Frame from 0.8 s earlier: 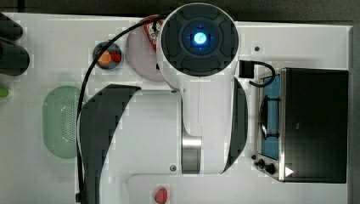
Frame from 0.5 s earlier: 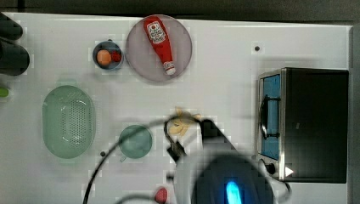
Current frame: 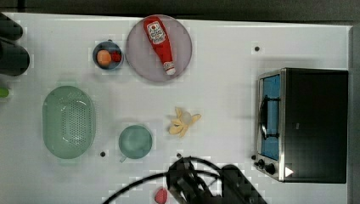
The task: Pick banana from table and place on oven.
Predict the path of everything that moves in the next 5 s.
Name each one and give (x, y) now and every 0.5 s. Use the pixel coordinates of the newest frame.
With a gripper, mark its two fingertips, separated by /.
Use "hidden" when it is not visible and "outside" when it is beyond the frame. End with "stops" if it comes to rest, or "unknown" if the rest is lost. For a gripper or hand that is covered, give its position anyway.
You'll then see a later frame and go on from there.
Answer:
peeled yellow banana: (183, 122) (183, 122) (183, 122) (183, 122) (183, 122) (182, 124) (180, 125) (183, 128) (202, 133) (248, 136) hidden
gripper: (216, 202)/(186, 167) (201, 143)/(179, 118) (197, 139)/(180, 118) (200, 127)/(185, 108) (197, 138)/(185, 123) (196, 126)/(191, 120) (193, 127)/(189, 121) (196, 123)/(188, 113) (209, 125)/(201, 115) (276, 134)/(269, 124) (319, 136)/(310, 126)

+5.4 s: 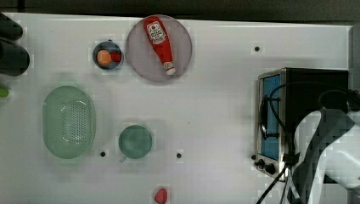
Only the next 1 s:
gripper: (329, 140)/(317, 132) (335, 144)/(310, 127) (336, 132)/(307, 115)

